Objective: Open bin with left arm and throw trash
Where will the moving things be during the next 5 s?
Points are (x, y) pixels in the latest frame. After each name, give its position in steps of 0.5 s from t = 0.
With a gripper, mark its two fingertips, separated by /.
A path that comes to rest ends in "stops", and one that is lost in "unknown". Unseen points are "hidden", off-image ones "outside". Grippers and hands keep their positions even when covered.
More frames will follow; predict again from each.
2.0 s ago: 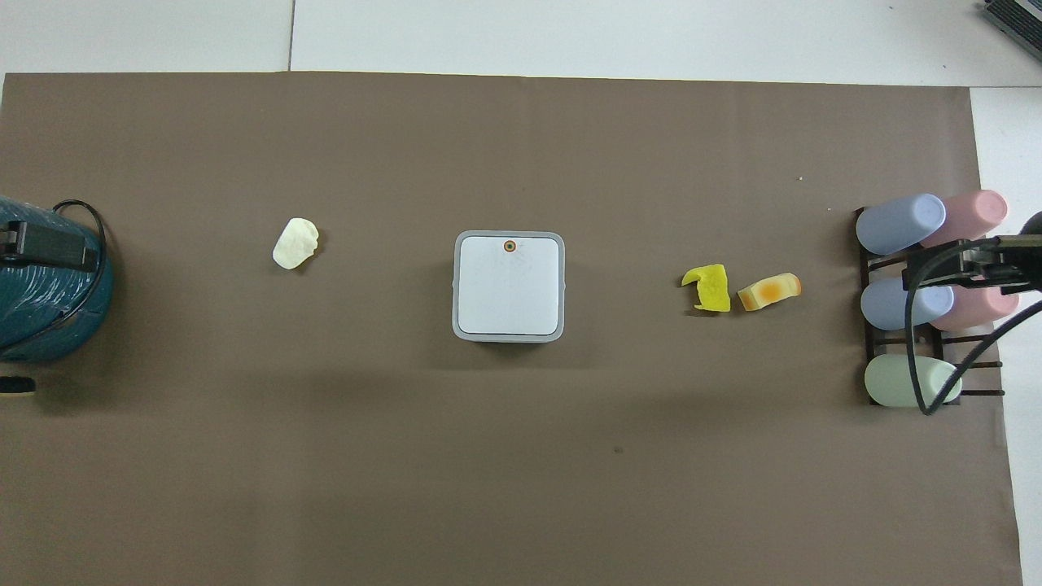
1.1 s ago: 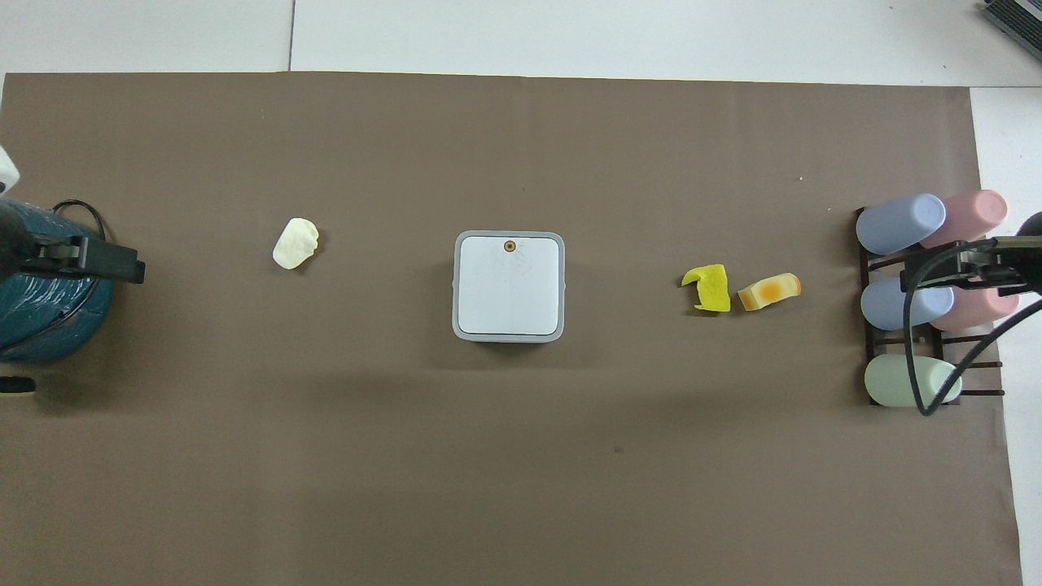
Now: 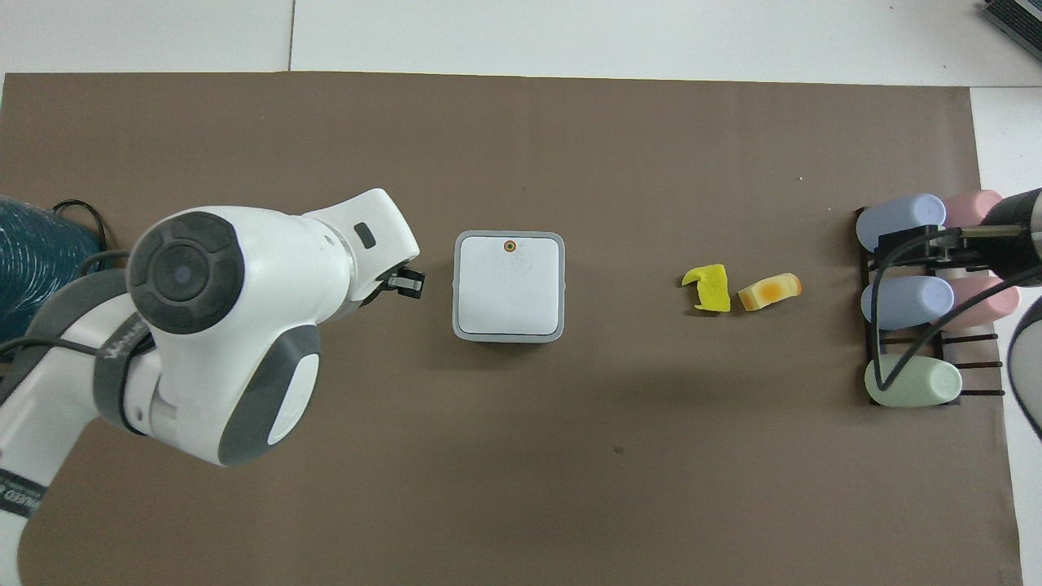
white bin lid: (508, 285) (508, 285) (508, 285) (508, 285) (508, 299) (508, 321) stops
orange fruit slice: (768, 291) (768, 291) (768, 291) (768, 291) (772, 293) (778, 297) (778, 277) (668, 243) (553, 236) (514, 260) (483, 278)
robot's left gripper: (390, 266)/(390, 266) (469, 243)/(468, 243) (503, 236)/(503, 236) (501, 252)/(500, 252) (475, 302)/(451, 297) (442, 321)/(372, 311) (348, 280)/(276, 281) (248, 219)/(176, 219) (259, 201)/(196, 202) (304, 223)/(248, 221) (295, 223)/(282, 223)
robot's right gripper: (968, 260)/(881, 257) (847, 255)/(777, 258) (771, 266)/(710, 269) (788, 276)/(732, 279) (790, 282)/(752, 284) (778, 288)/(774, 288) (778, 261)/(775, 260) (668, 223)/(664, 221) (546, 228)/(543, 226) (531, 251)/(520, 244) (560, 260)/(507, 231)

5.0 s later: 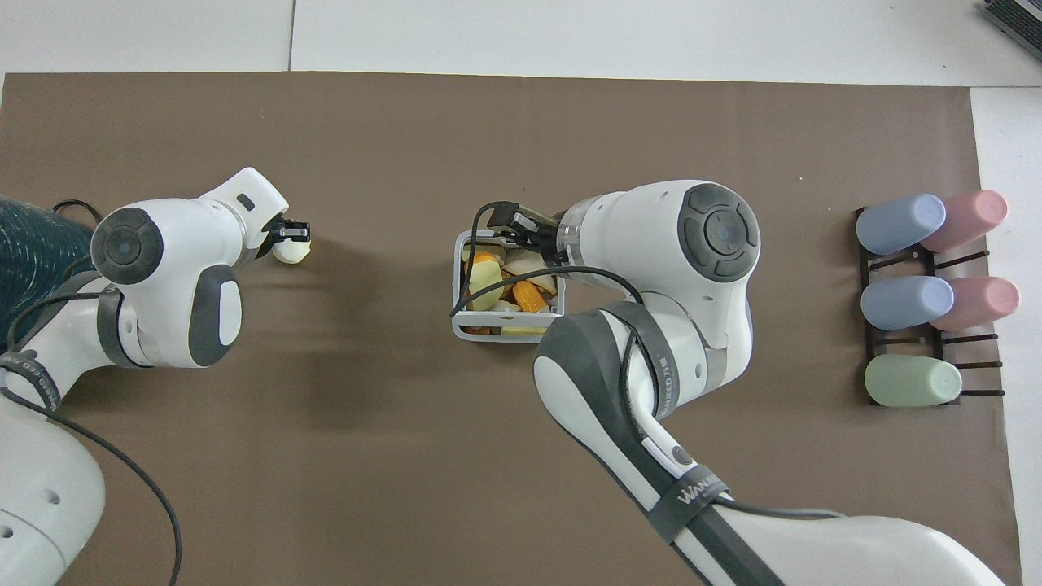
white food scrap: (291, 246) (309, 230) (392, 234) (492, 278) (531, 280) stops
yellow pepper scrap: hidden (708, 286) (709, 286) (711, 285) (713, 274) (676, 249) (558, 262) (521, 289) (515, 294) stops
robot's left gripper: (295, 223)/(281, 223) (309, 206)/(305, 206) (403, 205)/(398, 205) (500, 244)/(481, 243) (490, 239)/(424, 240) (378, 235)/(310, 235) (239, 239)/(164, 234) (107, 214)/(19, 209) (43, 201)/outside (55, 217)/outside (61, 237)/outside
robot's right gripper: (554, 263)/(502, 233) (719, 224)/(659, 212) (753, 265)/(699, 275) (741, 279)/(694, 290) (711, 277)/(706, 278) (703, 240)/(700, 240) (560, 248)/(558, 247) (529, 282)/(521, 278) (554, 289)/(500, 267) (740, 212)/(670, 196) (899, 226)/(814, 209)

